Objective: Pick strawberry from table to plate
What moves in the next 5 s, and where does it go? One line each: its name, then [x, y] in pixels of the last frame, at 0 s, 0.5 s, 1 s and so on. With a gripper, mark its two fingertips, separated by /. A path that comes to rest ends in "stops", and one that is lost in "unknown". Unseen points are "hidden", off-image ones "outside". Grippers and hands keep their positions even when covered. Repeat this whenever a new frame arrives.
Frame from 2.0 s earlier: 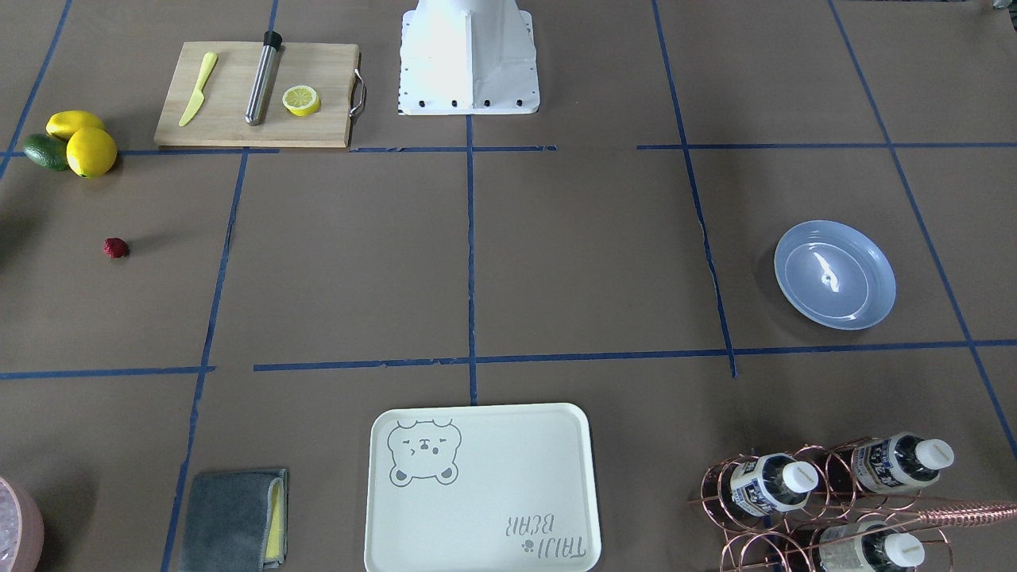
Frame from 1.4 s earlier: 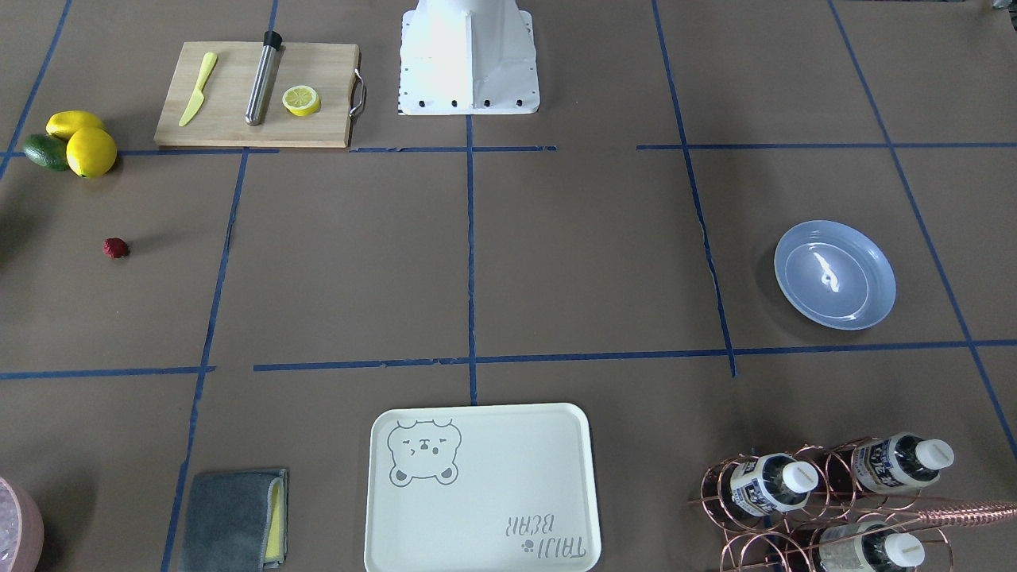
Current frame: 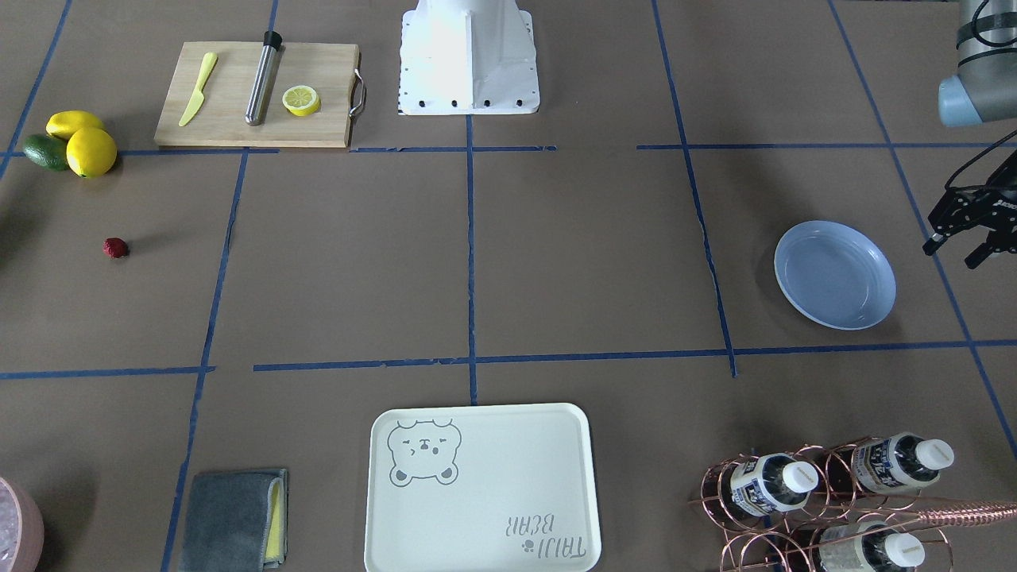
blue plate: [834, 275] [834, 275] [816, 268] [770, 261] [616, 255] [514, 248] [465, 239] [459, 240] [464, 244] stops
robot's left gripper: [958, 267]/[919, 254] [900, 268]/[868, 259] [879, 269]/[859, 264] [841, 272]/[839, 271] [713, 272]/[711, 272] [522, 245]/[520, 245] [507, 242]/[505, 241] [519, 248]/[517, 248] [522, 249]/[516, 248] [548, 257]/[518, 250] [669, 274]/[610, 260]

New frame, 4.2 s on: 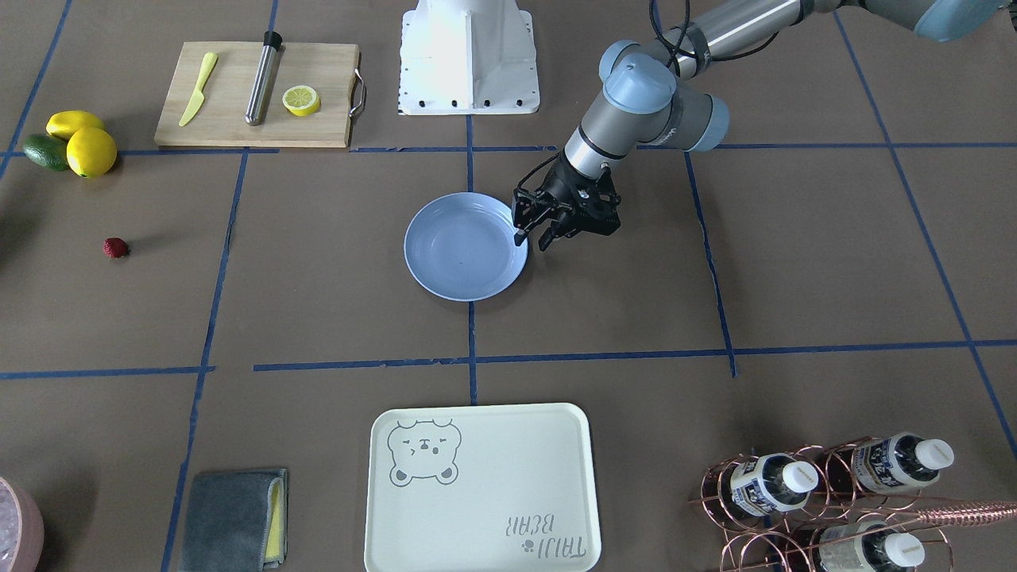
red strawberry: [114, 248] [114, 248] [114, 248] [114, 248] [114, 248] [114, 248] [114, 248] [114, 248] [130, 248] [170, 249] [256, 248]
robot's left gripper: [529, 250]/[512, 247] [589, 265]/[541, 253] [776, 288]/[710, 271] outside/[960, 256] outside outside stops
robot's right gripper: outside outside outside outside [66, 232]/outside [110, 246]/[46, 264] [126, 255]/[66, 272] [139, 246]/[86, 263] [138, 249]/[109, 259] [170, 255]/[151, 262] [299, 253]/[279, 259]

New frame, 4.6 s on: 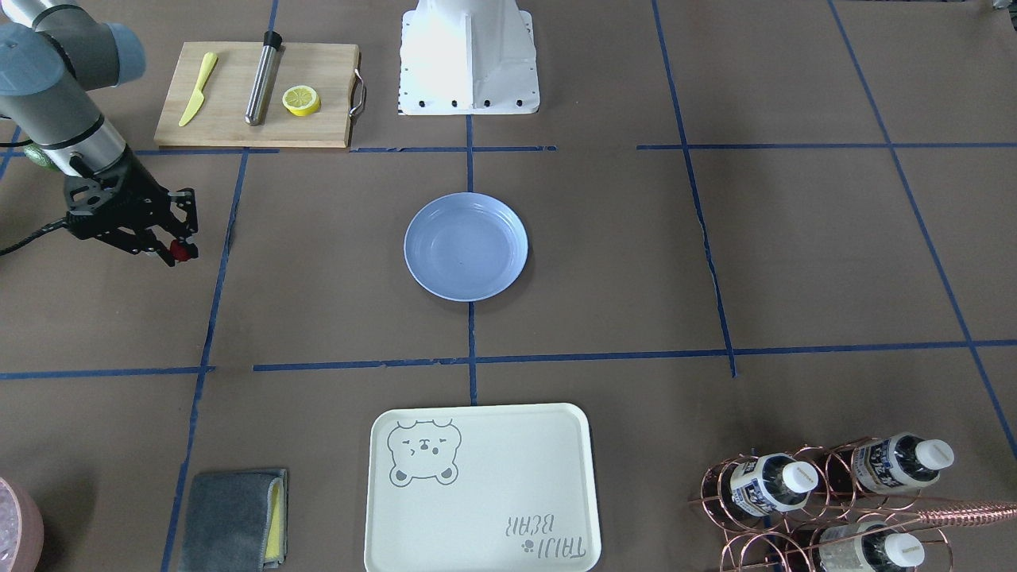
red strawberry: [181, 249] [286, 248] [390, 246] [474, 245] [468, 249] stops
robot's right gripper: [198, 257]/[178, 264] [347, 250]/[327, 256] [469, 253]/[450, 256] [486, 253]/[468, 255] [480, 258]/[462, 260] [482, 260]/[453, 263] [441, 283]/[382, 294] [196, 351]/[119, 378] outside outside outside

